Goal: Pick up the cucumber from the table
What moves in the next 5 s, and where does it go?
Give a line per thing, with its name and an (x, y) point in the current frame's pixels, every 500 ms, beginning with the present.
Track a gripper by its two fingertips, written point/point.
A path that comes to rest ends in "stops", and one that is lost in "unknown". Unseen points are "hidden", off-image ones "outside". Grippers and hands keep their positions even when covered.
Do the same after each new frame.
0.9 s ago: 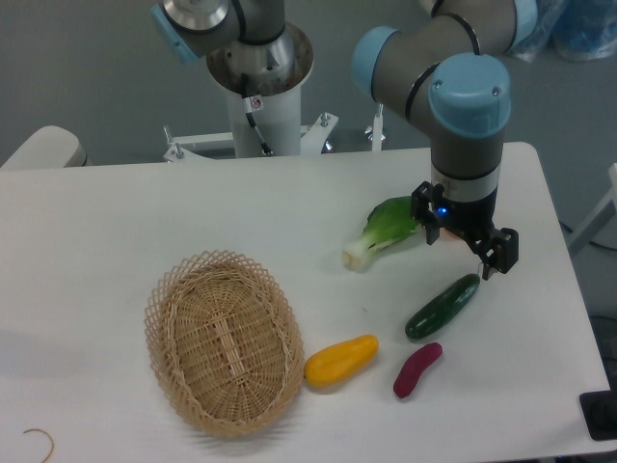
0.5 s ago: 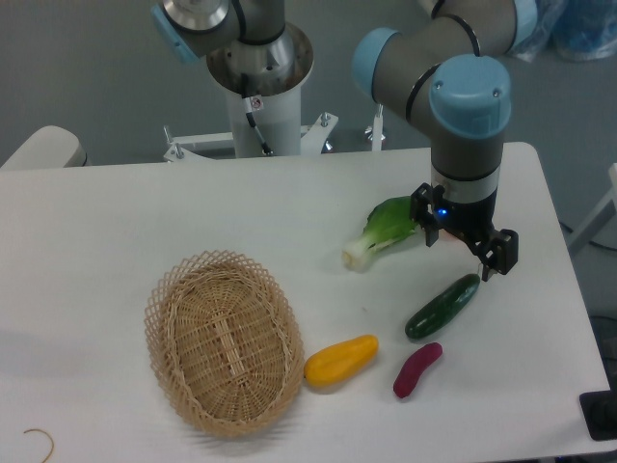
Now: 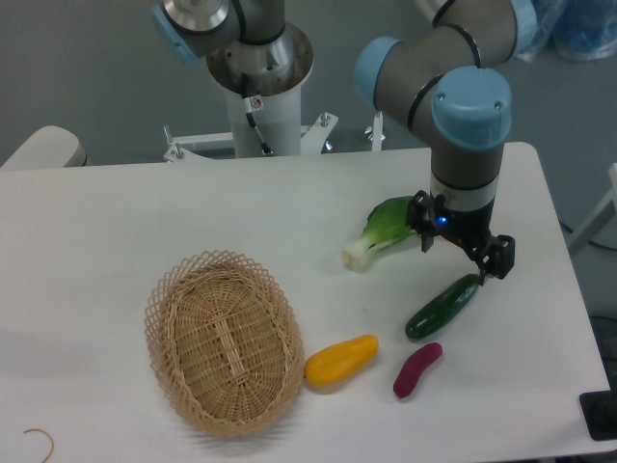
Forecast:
dark green cucumber: (443, 307) (443, 307) (443, 307) (443, 307) (443, 307) (443, 307) (443, 308) (461, 309) (461, 296) (455, 275) (456, 264)
gripper: (483, 278)/(431, 248) (472, 303)/(419, 275) (494, 328)/(444, 303) (484, 321)/(439, 293) (470, 318)/(429, 288) (468, 321)/(427, 291) (455, 314)/(441, 304) (461, 312)/(455, 308) (483, 297)/(475, 292) (457, 280)/(448, 275) (464, 264)/(455, 259)

